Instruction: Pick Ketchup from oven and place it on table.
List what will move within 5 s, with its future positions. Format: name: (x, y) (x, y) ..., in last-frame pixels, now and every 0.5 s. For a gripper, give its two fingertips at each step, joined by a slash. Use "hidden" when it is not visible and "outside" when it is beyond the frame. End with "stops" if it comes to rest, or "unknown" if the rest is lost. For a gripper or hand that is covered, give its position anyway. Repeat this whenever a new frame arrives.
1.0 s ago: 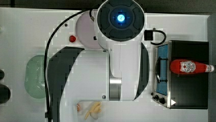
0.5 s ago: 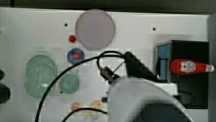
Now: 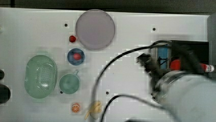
red ketchup bottle: (190, 67) (190, 67) (190, 67) (190, 67) (190, 67) (194, 67) (198, 68) (182, 52) hidden hidden hidden
gripper: (158, 85)/(143, 63) (184, 84)/(176, 64) (200, 84)/(197, 65) (195, 78)/(195, 60) (189, 76)/(189, 59) (189, 75)/(189, 63) (197, 76)/(195, 63) (185, 64)/(180, 49) (138, 52)/(126, 39) (113, 62)/(102, 54) (117, 75)/(109, 68)

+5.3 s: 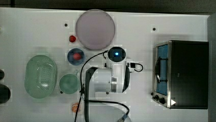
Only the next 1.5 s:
gripper: (120, 79)/(112, 71) (120, 73)/(110, 63) (124, 71)/(112, 59) (137, 48)/(119, 29)

